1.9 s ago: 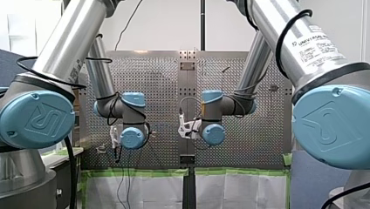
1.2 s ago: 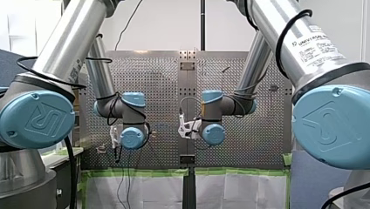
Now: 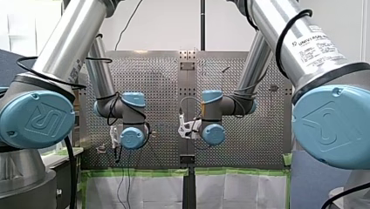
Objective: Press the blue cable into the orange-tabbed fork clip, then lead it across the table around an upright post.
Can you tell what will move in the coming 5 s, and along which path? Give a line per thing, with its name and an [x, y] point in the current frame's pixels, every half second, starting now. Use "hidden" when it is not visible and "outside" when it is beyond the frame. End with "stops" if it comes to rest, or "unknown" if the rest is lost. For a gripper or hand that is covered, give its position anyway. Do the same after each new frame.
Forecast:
robot's left gripper: [145, 127] [145, 127] [145, 127] [146, 130] [145, 138] [145, 138] [145, 138] [155, 128] [149, 128] [142, 133] [139, 131]
robot's right gripper: [198, 123] [198, 123] [198, 123] [199, 125] [200, 142] [200, 143] [200, 143] [201, 128] [199, 124] [191, 132] [191, 142]

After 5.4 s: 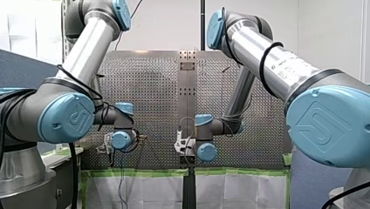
robot's left gripper: [136, 135] [126, 138] [128, 142] [129, 148] [131, 144] [132, 141] [132, 141] [131, 144] [131, 141] [135, 135] [131, 144]

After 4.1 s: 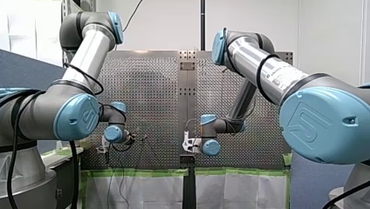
robot's left gripper: [132, 139] [134, 136] [133, 144] [139, 141] [138, 141] [138, 141] [140, 141] [151, 133] [159, 138] [160, 139] [156, 140]

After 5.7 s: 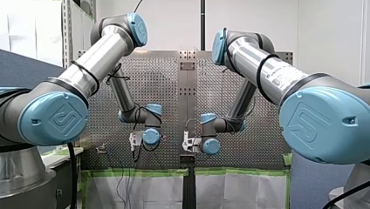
blue cable: [135, 166] [135, 166] [137, 163] [139, 161] [140, 156] [141, 150] [143, 145] [143, 142] [145, 140] [146, 138] [148, 136]
robot's left gripper: [155, 137] [155, 137] [155, 137] [160, 126] [167, 108] [169, 87] [169, 79] [169, 72] [174, 65] [180, 62] [191, 69]
robot's right gripper: [197, 143] [197, 143] [197, 142] [198, 128] [197, 111] [199, 91] [201, 70] [204, 62] [212, 58] [222, 52] [233, 51]

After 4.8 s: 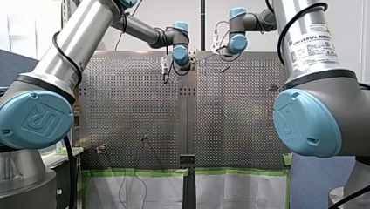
blue cable: [147, 136] [149, 136] [151, 136] [153, 136] [154, 135] [155, 135] [157, 134] [160, 132] [164, 127] [167, 124] [171, 121]
robot's left gripper: [187, 66] [196, 74] [202, 75] [206, 73] [208, 63] [209, 70] [208, 82] [205, 91] [203, 92] stops
robot's right gripper: [228, 51] [239, 51] [245, 53] [251, 59] [255, 70] [255, 77] [257, 86] [257, 100] [263, 111] [268, 119] [272, 125]

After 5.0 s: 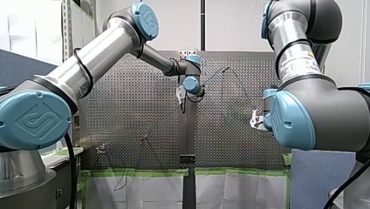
blue cable: [171, 121] [180, 119] [185, 117] [185, 117] [186, 117] [186, 117] [186, 117] [186, 115] stops
robot's left gripper: [201, 92] [201, 92] [201, 92] [198, 92] [198, 92] [201, 90] [202, 90] [215, 76] [223, 65] [225, 75] [220, 65]
robot's right gripper: [272, 125] [285, 136] [285, 147] stops

